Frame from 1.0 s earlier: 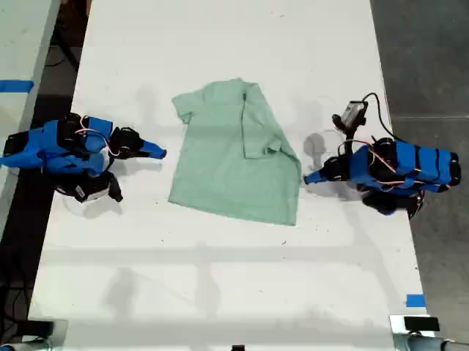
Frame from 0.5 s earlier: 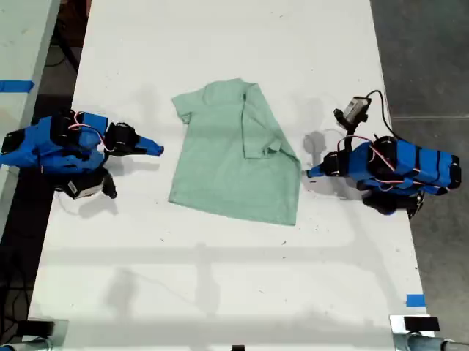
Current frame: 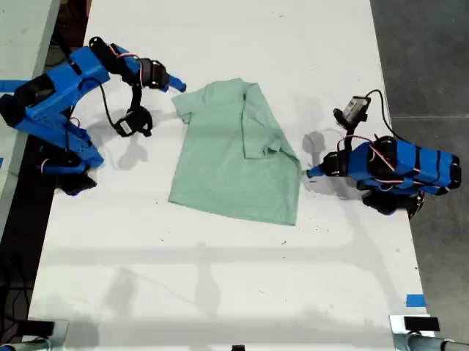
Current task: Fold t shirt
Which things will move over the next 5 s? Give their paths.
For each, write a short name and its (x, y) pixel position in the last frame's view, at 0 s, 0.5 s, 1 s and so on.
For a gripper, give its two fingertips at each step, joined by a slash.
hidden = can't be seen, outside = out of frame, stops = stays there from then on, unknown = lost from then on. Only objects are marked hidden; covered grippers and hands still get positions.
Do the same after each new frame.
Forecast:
green t-shirt: (235, 158) (235, 158) (229, 153) (224, 150) (225, 153) (227, 157) stops
robot's left gripper: (174, 82)/(184, 82) (178, 85)/(187, 86) (178, 89)/(178, 89) (183, 72)/(184, 72) (232, 112)/(233, 112) (214, 72)/(214, 72) (130, 77)/(130, 77) (163, 156)/(165, 155) (162, 160)/(166, 157) stops

